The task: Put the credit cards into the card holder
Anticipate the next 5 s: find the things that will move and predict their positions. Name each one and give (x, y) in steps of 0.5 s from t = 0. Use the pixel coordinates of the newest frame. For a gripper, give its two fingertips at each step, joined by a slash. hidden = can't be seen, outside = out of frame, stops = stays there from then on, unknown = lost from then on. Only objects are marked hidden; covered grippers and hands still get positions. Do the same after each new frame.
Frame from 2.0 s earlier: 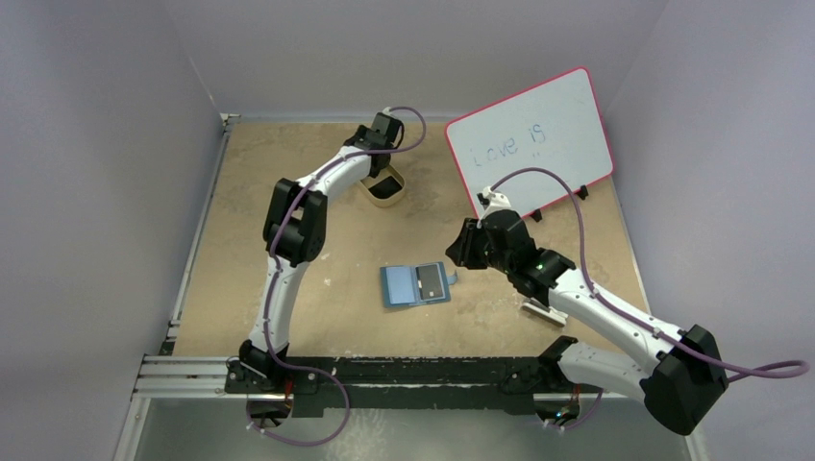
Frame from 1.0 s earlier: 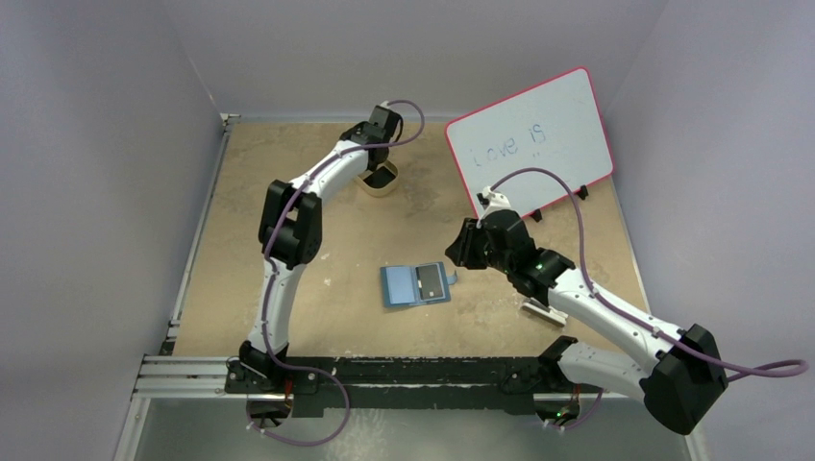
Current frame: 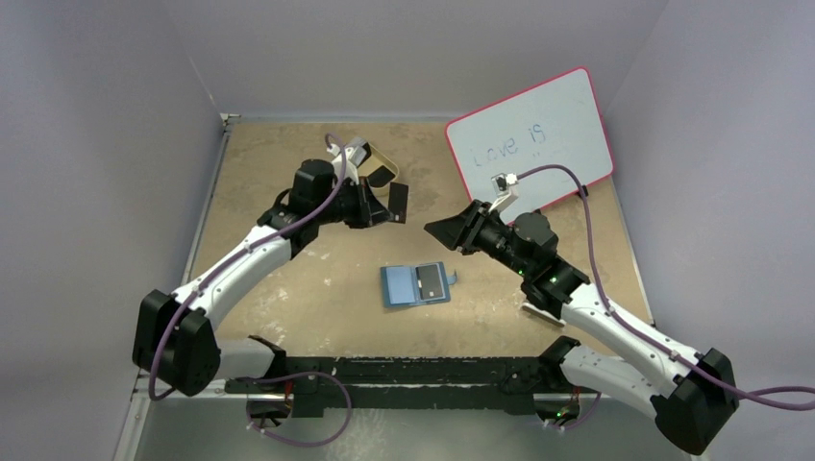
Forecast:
black credit card with chip: (397, 202) (403, 215) (407, 226) (411, 232) (423, 269) (425, 274) (427, 278) stops
robot's left gripper: (392, 215)/(393, 215) (400, 230)/(400, 230) (401, 241)/(401, 241) (384, 246)/(391, 244) (372, 275)/(384, 271) (372, 284)/(382, 280) (379, 283)/(385, 280) stops
robot's right gripper: (426, 225)/(433, 225) (420, 220)/(427, 221) (413, 221)/(415, 221) (421, 225)/(421, 225) (423, 258)/(423, 258) (426, 265)/(426, 265) (426, 270)/(426, 270) (424, 272)/(424, 272) stops

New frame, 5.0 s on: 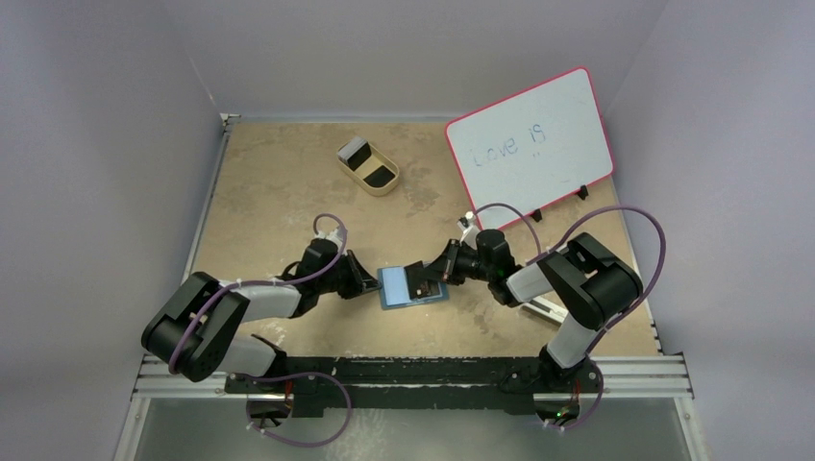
black credit card with chip: (422, 280) (422, 281) (420, 281) (417, 281) (405, 285) (400, 281) stops
robot's left gripper: (380, 284)/(380, 284) (380, 285)/(381, 284) (380, 284)/(381, 283) (380, 283)/(381, 282) (380, 284)/(381, 284) (381, 279)/(382, 278) (386, 270)/(391, 268) (390, 271)/(394, 268) (392, 271)/(393, 271) (388, 268)/(389, 267) (386, 267)/(390, 266)
robot's right gripper: (419, 273)/(419, 273) (417, 275)/(417, 275) (420, 269)/(428, 271) (409, 276)/(417, 277) (403, 278)/(410, 279) (410, 279)/(415, 279) (413, 278)/(414, 278) (412, 276)/(413, 276) stops

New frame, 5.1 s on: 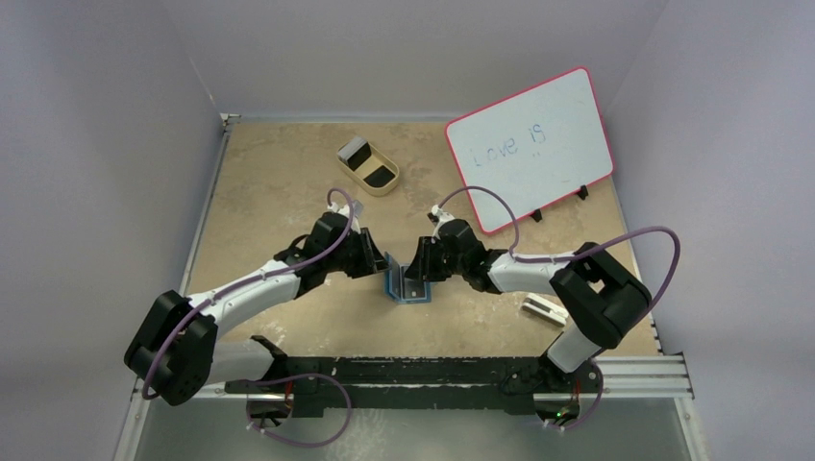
blue card holder: (407, 281) (408, 281) (407, 281) (399, 283) (399, 285) (401, 280) (398, 275) stops
robot's left gripper: (386, 267)/(390, 266) (389, 268)/(391, 267) (391, 268)/(392, 268) (371, 260)/(373, 260) (386, 265)/(388, 265) (376, 261)/(384, 259) (341, 222)/(358, 219) (330, 165)/(350, 164) (329, 143)/(352, 148) (333, 148)/(355, 157) (332, 151)/(352, 161)
robot's right gripper: (406, 274)/(413, 273) (406, 274)/(412, 273) (402, 273)/(408, 272) (402, 270)/(413, 269) (408, 269)/(420, 268) (410, 266)/(422, 265) (404, 266)/(416, 265) (387, 260)/(400, 259) (380, 260)/(393, 258) (384, 257)/(398, 255) (387, 256)/(401, 254)

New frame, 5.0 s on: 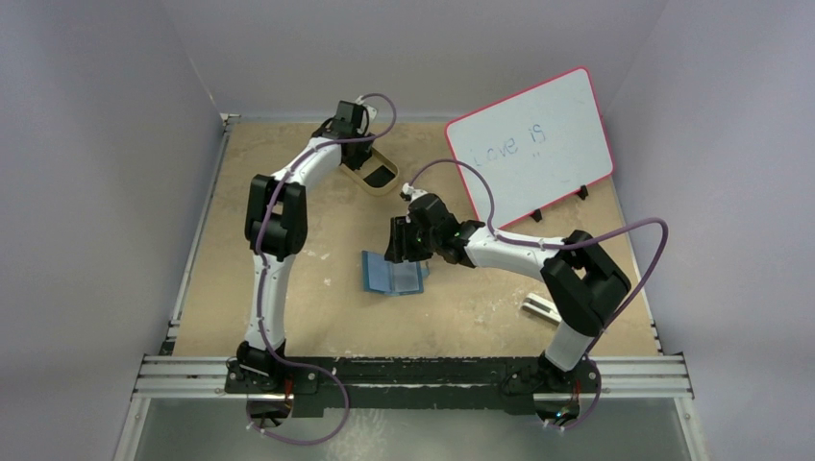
plain black credit card: (359, 157) (359, 157) (359, 157) hidden hidden hidden hidden hidden hidden (376, 168) (395, 194)
robot's left gripper: (332, 151)/(353, 161) (337, 150)/(353, 159) (341, 146)/(357, 156) (341, 148)/(358, 159) (342, 147)/(355, 156) (343, 146)/(355, 155) (346, 146)/(353, 151) (351, 148)/(352, 149) (356, 142)/(357, 143) (363, 155)/(365, 155) (390, 195)/(391, 195)
robot's right gripper: (387, 256)/(401, 254) (387, 257)/(401, 255) (388, 257)/(402, 255) (389, 255)/(403, 252) (389, 254)/(403, 252) (389, 254)/(403, 252) (389, 254)/(403, 252) (389, 254)/(403, 252) (392, 252)/(406, 251) (419, 234)/(432, 234) (420, 231)/(427, 230)

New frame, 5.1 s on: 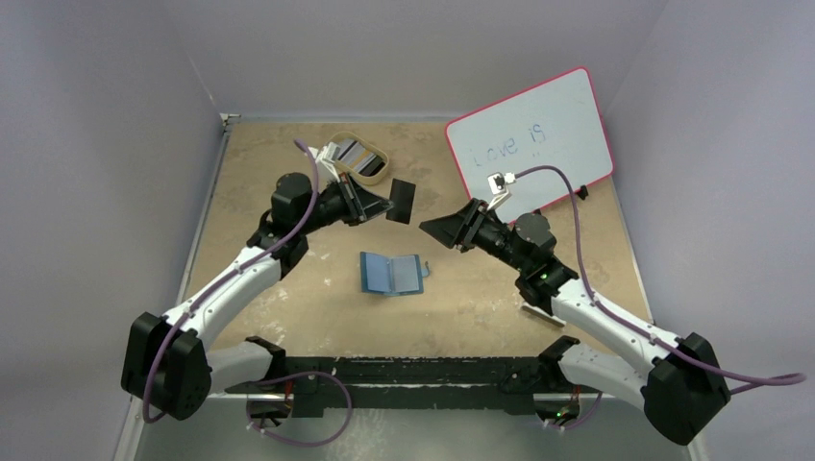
plain black credit card: (401, 201) (403, 206) (396, 226) (386, 253) (380, 271) (381, 273) (383, 273) (385, 273) (388, 273) (393, 273) (395, 273)
robot's left gripper: (392, 203)/(393, 202) (393, 207)/(394, 206) (385, 222)/(386, 222) (378, 269)/(379, 268) (374, 273)/(375, 272) (376, 274)/(377, 273) (377, 275)/(378, 275) (378, 276)/(379, 275) (380, 274)/(380, 274) (383, 275)/(384, 275) (389, 275)/(393, 274)
robot's right gripper: (422, 223)/(428, 223) (418, 213)/(421, 214) (420, 218)/(426, 219) (409, 260)/(415, 260) (407, 265)/(412, 265) (406, 265)/(411, 265) (406, 265)/(410, 265) (405, 264)/(409, 264) (410, 260)/(418, 260) (416, 269)/(425, 269) (415, 273)/(419, 273)

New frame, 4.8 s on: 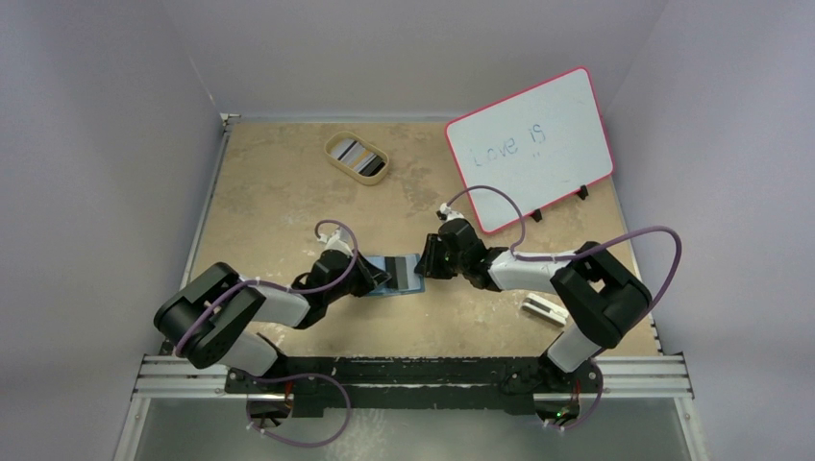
tan oval card tray: (358, 158) (358, 158) (358, 158) (358, 158) (358, 158) (358, 158) (358, 158) (358, 158) (358, 159) (357, 185) (374, 207)
robot's left gripper: (390, 275)/(390, 275) (386, 275)/(391, 272) (387, 275)/(394, 272) (391, 275)/(400, 273) (389, 275)/(401, 274) (373, 251)/(390, 250) (367, 167)/(381, 169) (371, 161)/(384, 166) (377, 171)/(385, 174) (382, 182)/(384, 182) (405, 219)/(412, 221)
robot's right gripper: (415, 270)/(422, 270) (414, 274)/(418, 274) (414, 275)/(417, 275) (414, 275)/(417, 275) (416, 276)/(421, 276) (417, 276)/(423, 276) (419, 265)/(425, 265) (421, 262)/(428, 261) (422, 260)/(430, 259) (424, 253)/(431, 253) (429, 256)/(437, 256)

